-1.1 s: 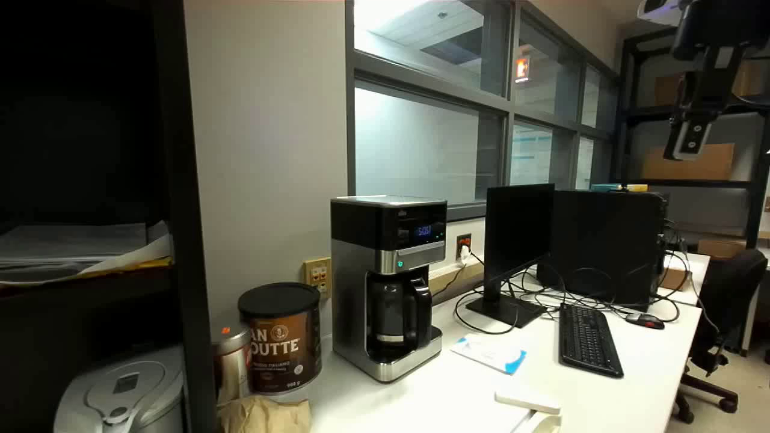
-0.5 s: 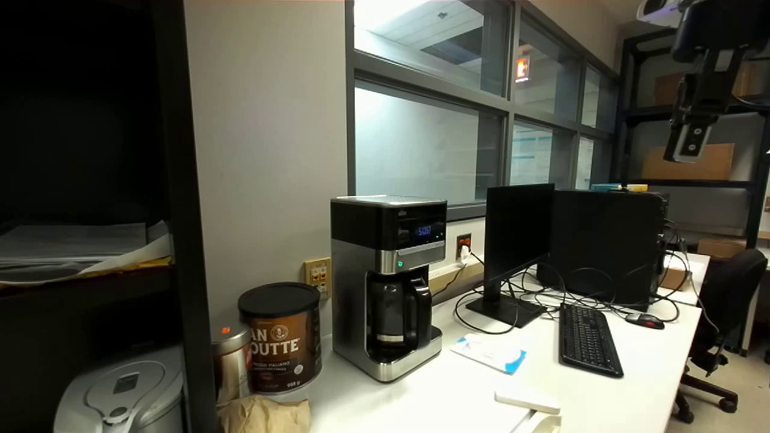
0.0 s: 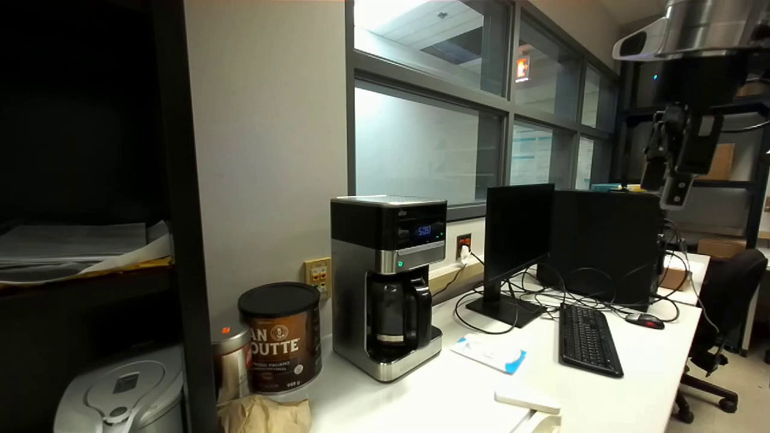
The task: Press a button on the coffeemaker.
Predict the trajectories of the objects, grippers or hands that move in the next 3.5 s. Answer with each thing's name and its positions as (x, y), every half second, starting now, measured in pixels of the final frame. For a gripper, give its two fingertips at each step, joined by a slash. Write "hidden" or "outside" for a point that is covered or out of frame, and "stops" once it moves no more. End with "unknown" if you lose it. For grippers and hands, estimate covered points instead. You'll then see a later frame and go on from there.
gripper: (648, 188)/(664, 206) (602, 227)/(616, 247) (553, 243)/(554, 245) (511, 230)/(511, 231) (477, 234)/(477, 235) (460, 241)/(460, 241) (449, 245)/(449, 245) (444, 247)/(443, 248)

